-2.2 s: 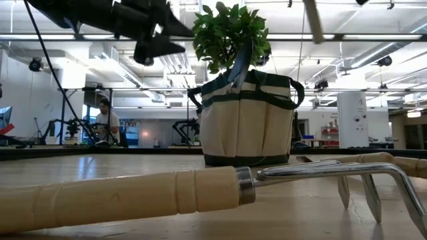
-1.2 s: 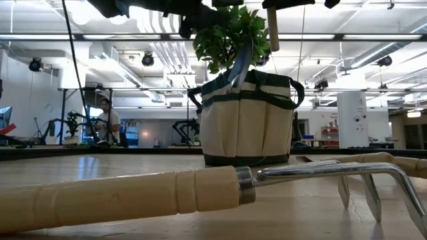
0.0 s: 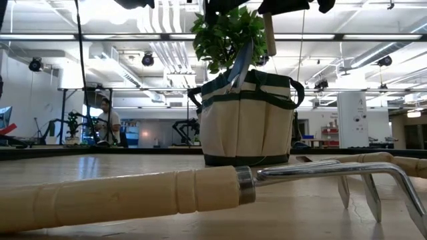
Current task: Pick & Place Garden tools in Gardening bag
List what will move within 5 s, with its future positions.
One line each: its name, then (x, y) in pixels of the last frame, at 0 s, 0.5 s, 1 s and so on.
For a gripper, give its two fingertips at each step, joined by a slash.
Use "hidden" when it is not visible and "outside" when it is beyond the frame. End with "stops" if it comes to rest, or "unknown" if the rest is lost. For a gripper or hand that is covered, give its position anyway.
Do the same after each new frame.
wide trowel with wooden handle: (268, 17) (265, 19) (263, 21) (259, 21) (256, 21) (247, 19) (231, 13) (214, 14) (198, 21) (199, 29) (210, 39)
robot's left gripper: outside outside outside outside outside outside outside outside outside outside (219, 9)/(219, 9)
robot's right gripper: (260, 13)/(263, 15) (257, 15)/(260, 16) (257, 15)/(260, 17) (257, 14)/(261, 16) (272, 13)/(281, 17) (302, 35)/(310, 40) (308, 44)/(314, 47) (307, 44)/(314, 48) (306, 43)/(312, 47) stops

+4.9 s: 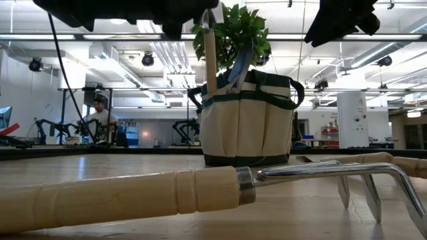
beige and green gardening bag: (246, 118) (246, 118) (247, 118) (250, 118) (255, 118) (260, 118) stops
wide trowel with wooden handle: (209, 35) (212, 56) (215, 77) (219, 86) (225, 88) (230, 89) stops
shiny steel trowel: (236, 91) (236, 91) (236, 91) (238, 91) (242, 90) (245, 90) (247, 90) (250, 89) stops
robot's left gripper: (217, 3)/(217, 3) (224, 32)/(224, 32) (228, 55)/(228, 55) (222, 45)/(222, 44) (218, 49)/(218, 49) (234, 69)/(234, 69) (235, 69)/(234, 68) (236, 81)/(232, 78) (232, 77)/(225, 65) (206, 65)/(200, 52) (179, 83)/(186, 82)
robot's right gripper: (305, 42)/(311, 46) (305, 42)/(311, 46) (305, 43)/(311, 46) (305, 43)/(311, 46) (305, 43)/(311, 46) (305, 43)/(311, 46) (305, 43)/(311, 46) (305, 44)/(311, 47) (305, 44)/(311, 47) (306, 44)/(311, 48) (309, 54)/(314, 55)

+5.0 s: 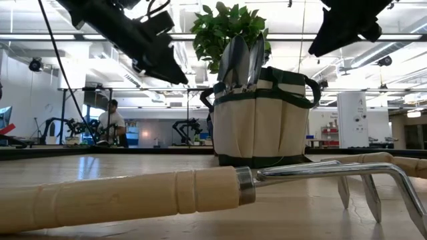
pointed trowel with wooden handle: (371, 164) (371, 164) (371, 164) (371, 164) (371, 164) (371, 164) (371, 164) (371, 164) (367, 164) (365, 162) (383, 148)
robot's left gripper: (179, 83)/(186, 82) (179, 85)/(181, 85) (178, 80)/(179, 80) (177, 78)/(178, 78) (183, 67)/(183, 67) (182, 68)/(182, 68) (182, 69)/(182, 69) stops
robot's right gripper: (309, 54)/(314, 55) (319, 64)/(321, 66) (333, 51)/(334, 57) (379, 39)/(379, 49) outside (347, 119)/(359, 126) (323, 143)/(337, 147) (322, 170)/(339, 173) (328, 179)/(338, 179) (336, 177)/(340, 177) (375, 157)/(379, 156)

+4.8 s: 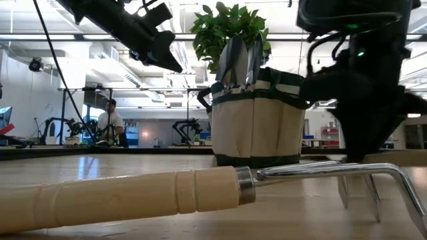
pointed trowel with wooden handle: (371, 158) (402, 133) (372, 73) (330, 47) (304, 34) (303, 42) (298, 53) (292, 61) (282, 51) (280, 69) (281, 76)
robot's right gripper: (356, 166)/(360, 166) (402, 138)/(406, 137) (352, 76)/(356, 77) (304, 35)/(307, 37) (296, 31)/(298, 33) (294, 41)/(297, 42) (289, 54)/(293, 55) (283, 60)/(287, 61) (275, 52)/(279, 53) (274, 69)/(277, 69) (271, 82)/(275, 83)

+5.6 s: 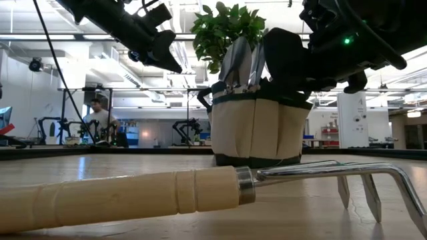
wide trowel with wooden handle: (232, 89) (231, 90) (218, 87) stops
shiny steel trowel: (251, 90) (249, 91) (233, 87) stops
robot's left gripper: (180, 71)/(181, 71) (180, 71)/(181, 71) (180, 72)/(180, 72) (180, 72)/(180, 72) (180, 72)/(180, 72) (179, 73)/(180, 73) (179, 73)/(180, 73) (180, 74)/(180, 74) (181, 93)/(181, 93) (179, 103)/(170, 104) (180, 99)/(168, 96)
robot's right gripper: (272, 88)/(275, 88) (266, 94)/(276, 94) (257, 87)/(270, 85) (270, 83)/(279, 81) (279, 72)/(285, 71) (288, 70)/(292, 71) (335, 94)/(338, 94) outside (413, 102)/(411, 101) (409, 103)/(408, 102) (407, 102)/(406, 101)

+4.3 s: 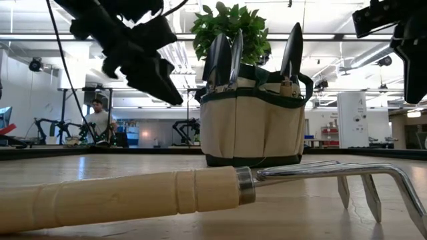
beige and green gardening bag: (254, 117) (254, 117) (254, 117) (254, 117) (254, 117) (255, 116) (250, 112) (246, 108) (239, 108) (230, 112) (228, 114)
wide trowel with wooden handle: (216, 87) (216, 87) (216, 87) (216, 87) (218, 87) (221, 89) (213, 87) (212, 79) (207, 77) (194, 83) (187, 86)
pointed trowel with wooden handle: (288, 79) (288, 79) (288, 79) (288, 79) (289, 80) (296, 82) (298, 79) (305, 82) (304, 85) (290, 86) (282, 84)
shiny steel trowel: (232, 86) (232, 86) (232, 86) (232, 86) (232, 86) (229, 87) (216, 87) (215, 77) (210, 74) (196, 82) (189, 84)
robot's left gripper: (180, 103)/(175, 103) (184, 93)/(174, 90) (188, 94)/(178, 95) (199, 86)/(189, 92) (209, 96)/(200, 103) (203, 118)/(194, 124) (191, 122)/(191, 122) (180, 115)/(180, 115) (182, 99)/(182, 99) (165, 115)/(164, 115) (166, 117)/(161, 119)
robot's right gripper: (413, 103)/(412, 102) (407, 103)/(406, 101) (403, 102)/(402, 100) (402, 102)/(401, 100) (400, 102)/(399, 101) (396, 101)/(396, 100) stops

